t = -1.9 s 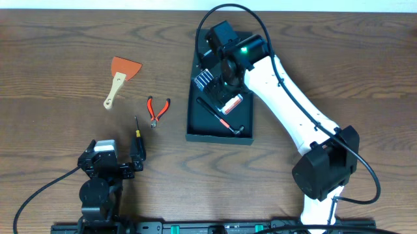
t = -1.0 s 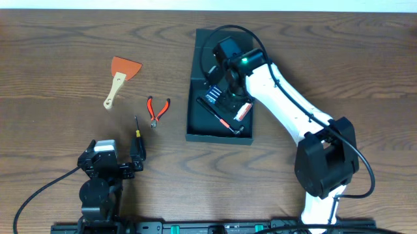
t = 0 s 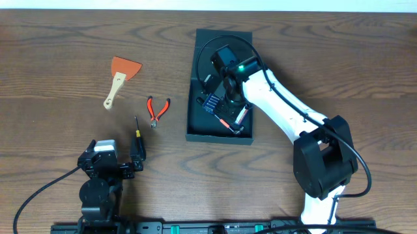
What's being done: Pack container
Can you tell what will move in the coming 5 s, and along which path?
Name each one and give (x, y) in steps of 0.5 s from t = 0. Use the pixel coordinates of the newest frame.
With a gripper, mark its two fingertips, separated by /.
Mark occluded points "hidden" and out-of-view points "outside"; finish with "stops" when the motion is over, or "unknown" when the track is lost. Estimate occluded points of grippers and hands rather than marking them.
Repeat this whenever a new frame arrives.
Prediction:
robot's left gripper: (97, 142)/(132, 138) (97, 142)/(132, 138) (97, 142)/(132, 138) (97, 142)/(132, 138) (97, 142)/(132, 138) (97, 142)/(132, 138) (97, 142)/(132, 138) (97, 142)/(132, 138) (93, 144)/(129, 139) (120, 136)/(151, 131) (130, 144)/(159, 137)
robot's right gripper: (223, 118)/(235, 100) (219, 114)/(230, 95) (221, 122)/(231, 104) (220, 127)/(235, 104) (211, 108)/(228, 85) (256, 46)/(293, 40) (313, 42)/(350, 49) stops

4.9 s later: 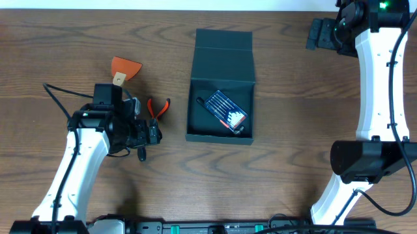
robot's left gripper: (131, 143)/(160, 136) (124, 145)/(154, 138) (122, 147)/(152, 141) (122, 145)/(152, 139) (123, 142)/(152, 136) (123, 145)/(151, 139) (123, 151)/(151, 146) (124, 150)/(148, 145) (135, 149)/(154, 146) stops

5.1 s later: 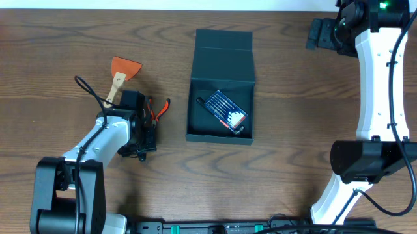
black and yellow screwdriver: (140, 139) (140, 139) (140, 139) (140, 139) (140, 142) hidden hidden (143, 152) stops
robot's left gripper: (136, 151)/(151, 148) (136, 151)/(149, 148) (138, 151)/(146, 149) (140, 151)/(144, 149) (140, 153)/(144, 151) (137, 143)/(141, 142) (132, 121)/(137, 120) (130, 132)/(137, 130) (133, 141)/(140, 137) (137, 150)/(144, 145) (136, 156)/(148, 148)

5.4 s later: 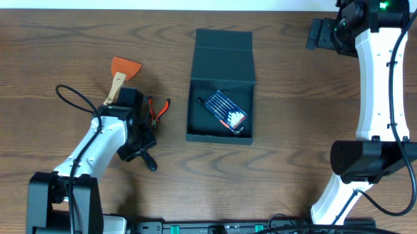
black and yellow screwdriver: (143, 152) (143, 152) (143, 152) (143, 152) (142, 152) (142, 153) (142, 149) (141, 133) (141, 105) (157, 95) (182, 99)
robot's left gripper: (136, 155)/(148, 147) (137, 157)/(149, 149) (137, 156)/(149, 148) (137, 160)/(149, 152) (143, 157)/(144, 156) (143, 156)/(144, 156) (143, 155)/(144, 154) (141, 137)/(143, 136) (140, 101)/(141, 100) (160, 83)/(161, 83) (199, 89)/(200, 90)

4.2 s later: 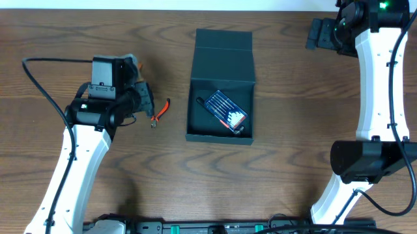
black and yellow screwdriver: (142, 92) (167, 96) (192, 101) (218, 105) (208, 111) (204, 113) (202, 114) stops
robot's left gripper: (147, 91)/(148, 91) (177, 84)/(179, 84) (209, 98)/(210, 98) (216, 110)/(217, 111) (205, 114)/(206, 114) (201, 112)/(207, 114) (202, 109)/(209, 111) (181, 72)/(191, 73) (132, 87)/(156, 87) (139, 105)/(163, 108) (142, 109)/(161, 107)

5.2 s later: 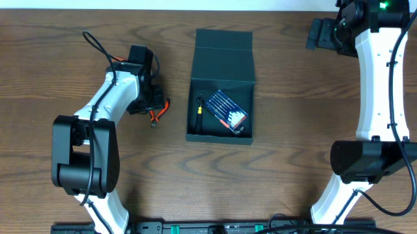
red-handled pliers: (157, 112) (158, 112) (158, 113) (158, 113) (157, 113) (156, 114) (156, 114) (158, 105) (162, 88) (174, 73) (213, 85)
robot's left gripper: (142, 109)/(158, 106) (141, 111)/(157, 107) (141, 116)/(158, 112) (144, 116)/(155, 113) (147, 115)/(152, 114) (149, 115)/(150, 115) (149, 115)/(150, 115) (149, 109)/(150, 109) (143, 90)/(144, 90) (171, 73)/(172, 73) (215, 84)/(216, 84)

